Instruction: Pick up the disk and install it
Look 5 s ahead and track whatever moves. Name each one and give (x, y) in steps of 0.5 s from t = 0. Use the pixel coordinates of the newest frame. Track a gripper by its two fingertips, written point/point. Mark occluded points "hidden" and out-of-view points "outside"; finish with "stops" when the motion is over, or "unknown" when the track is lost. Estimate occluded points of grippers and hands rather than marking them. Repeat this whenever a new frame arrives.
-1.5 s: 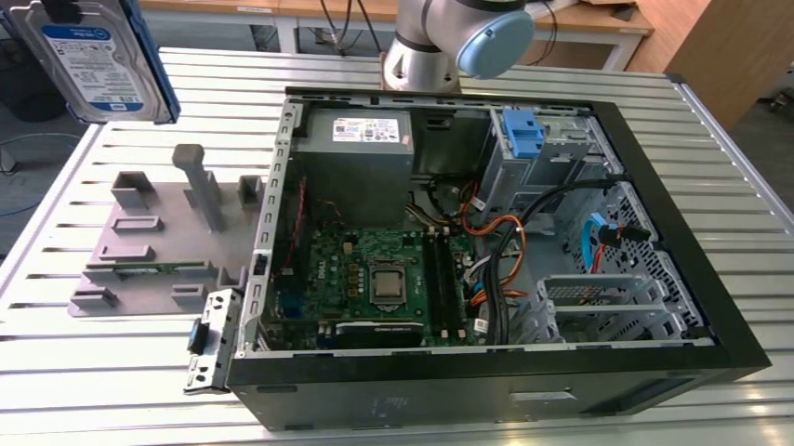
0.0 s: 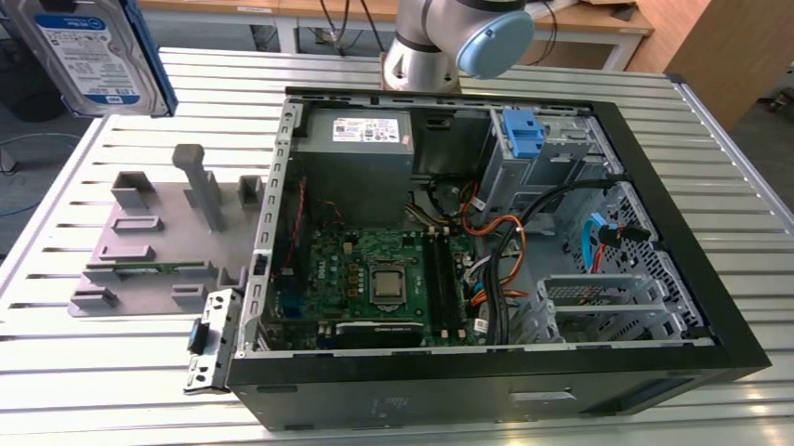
gripper: outside/(66, 10) outside/(63, 5) outside/(61, 1) outside outside outside outside outside outside outside outside

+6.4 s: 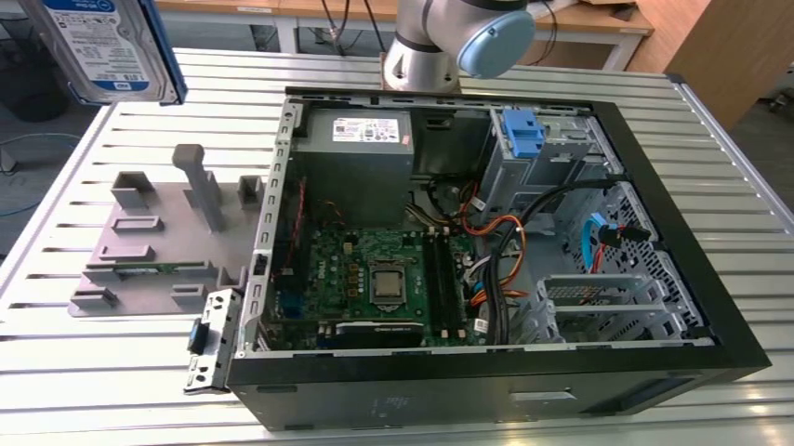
hard disk in blue caddy: (94, 35) (94, 35) (96, 34) (98, 33) (103, 34) (108, 35) (113, 35) (119, 35) (124, 35) (128, 36) (131, 36)

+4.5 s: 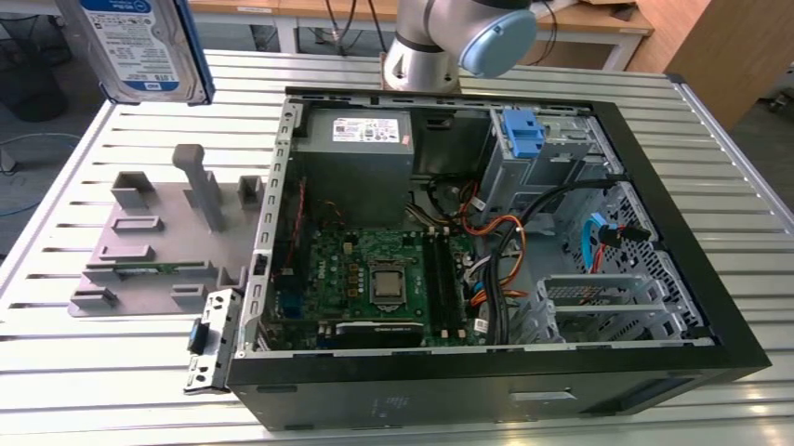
hard disk in blue caddy: (128, 36) (131, 36) (134, 36) (137, 36) (142, 36) (147, 36) (153, 36) (159, 37) (165, 37) stops

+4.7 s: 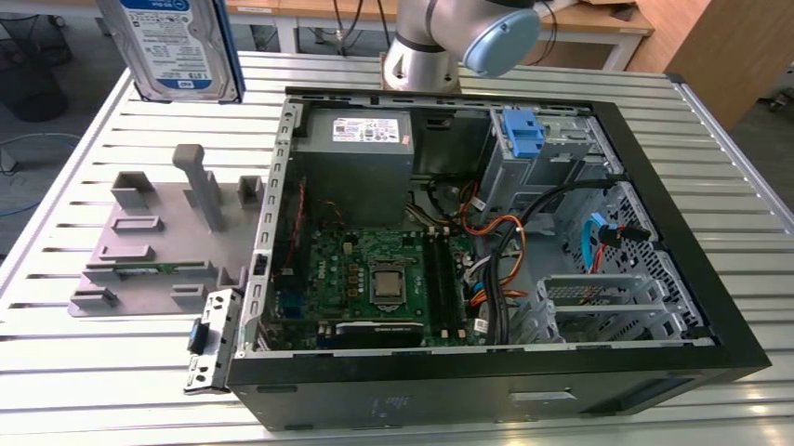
hard disk in blue caddy: (164, 33) (171, 33) (178, 34) (186, 35) (195, 35) (204, 35) (214, 35) (226, 35) (234, 36) (243, 36) (251, 36)

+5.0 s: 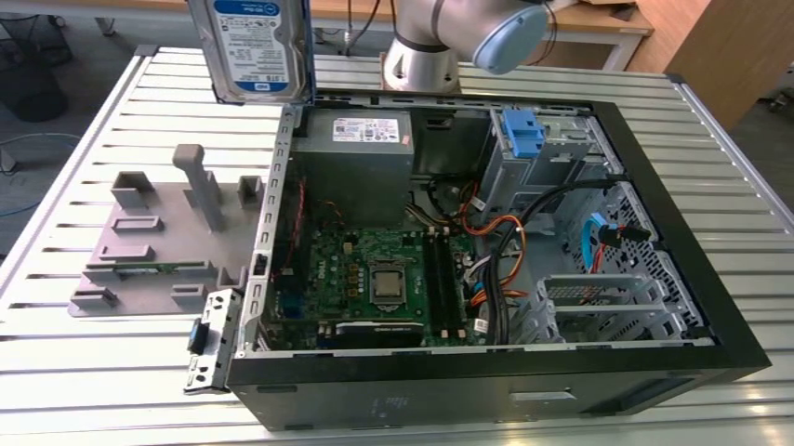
hard disk in blue caddy: (251, 36) (260, 37) (267, 37) (274, 37) (278, 38) (279, 37) (279, 36) (281, 38) (283, 41) (284, 44) (288, 46)
gripper: outside outside outside outside outside outside outside outside outside outside/(283, 3) outside/(287, 6)

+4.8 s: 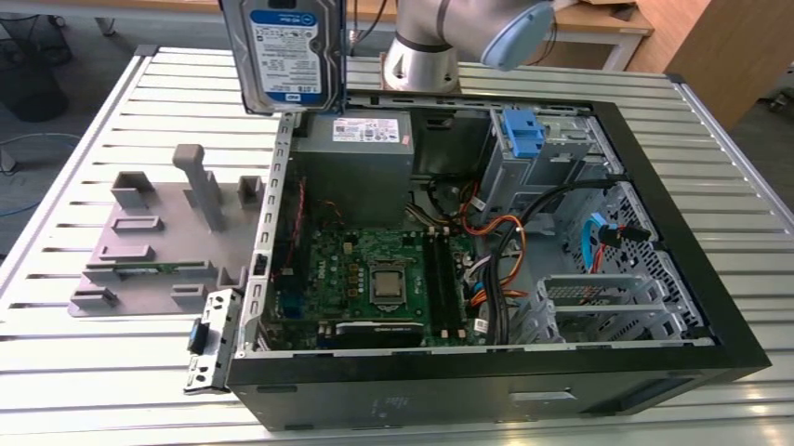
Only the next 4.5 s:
hard disk in blue caddy: (285, 46) (294, 47) (305, 49) (318, 50) (329, 51) (340, 53) (351, 54) (361, 56) (372, 59) (382, 60)
gripper: outside/(285, 5) outside/(293, 7) outside/(306, 9) outside/(319, 11) outside/(332, 12) outside/(344, 14) (356, 1)/(356, 16) (366, 3)/(367, 18) (377, 5)/(377, 19) (387, 6)/(388, 21)

